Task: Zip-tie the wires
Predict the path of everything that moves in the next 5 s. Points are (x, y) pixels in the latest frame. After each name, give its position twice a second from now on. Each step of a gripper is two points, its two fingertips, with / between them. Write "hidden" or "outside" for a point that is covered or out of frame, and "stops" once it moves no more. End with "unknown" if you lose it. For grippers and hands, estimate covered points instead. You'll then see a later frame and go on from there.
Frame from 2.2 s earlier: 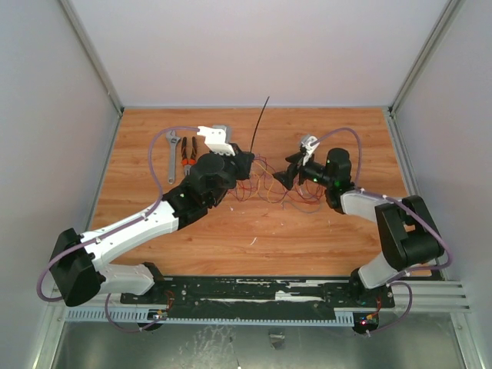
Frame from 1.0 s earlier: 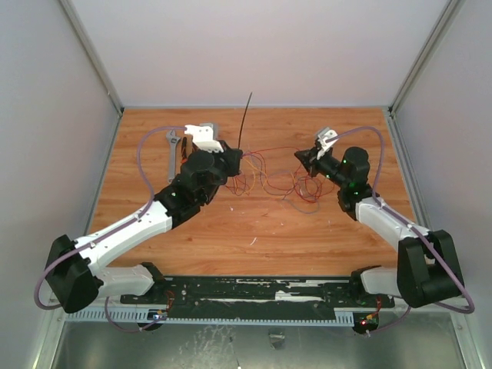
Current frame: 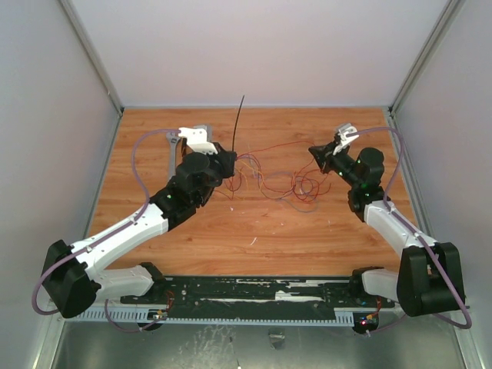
right gripper: (308, 149)/(309, 148) (316, 148)/(317, 147) (304, 159)/(317, 151) (269, 189)/(281, 177) (232, 203)/(242, 189) (222, 201)/(230, 188) (216, 195)/(228, 177) (213, 191)/(228, 176) stops

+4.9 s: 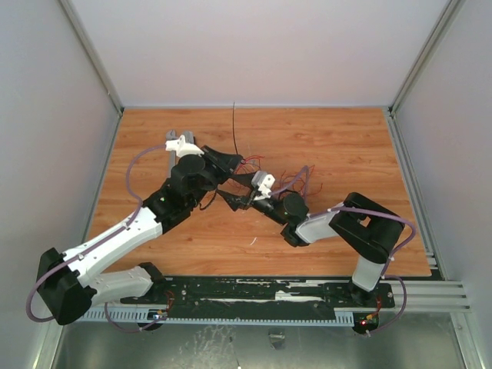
right gripper: (216, 189)/(230, 175) (216, 189)/(229, 175) (219, 186)/(231, 174) (227, 186)/(231, 180) (226, 196)/(229, 192) (224, 207)/(227, 203) (224, 214)/(226, 211) (230, 216)/(235, 205) (253, 210)/(266, 191) (269, 192)/(287, 174) (269, 192)/(286, 174)

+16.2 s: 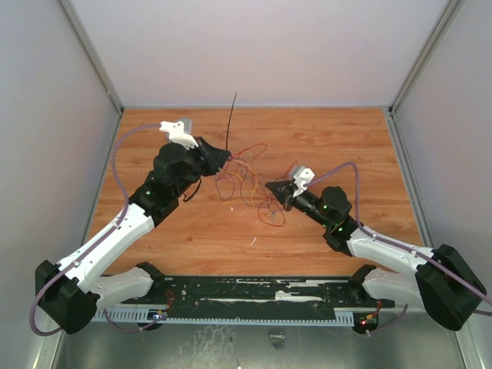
right gripper: (265, 185)/(267, 183) (267, 184)/(268, 182) (269, 183)/(270, 181) (270, 182)/(272, 179) (272, 181)/(274, 178) (274, 179)/(275, 177) (275, 178)/(277, 176) (277, 177)/(279, 175) (279, 176)/(280, 174) (278, 175)/(280, 173) (273, 175)/(275, 172)

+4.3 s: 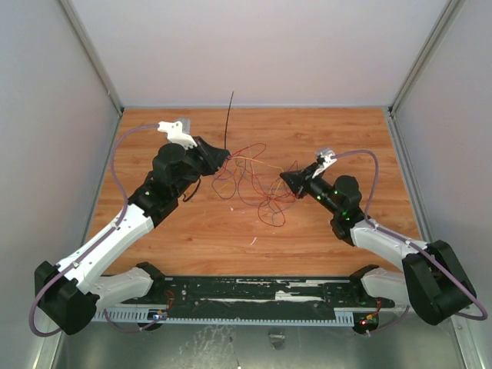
right gripper: (280, 175)/(281, 173) (275, 175)/(277, 173) (270, 175)/(273, 172) (265, 175)/(269, 172) (260, 175)/(264, 171) (255, 175)/(260, 171) (250, 175)/(256, 170) (245, 175)/(252, 170) (240, 175)/(248, 170) (235, 175)/(243, 169) (230, 175)/(239, 169)

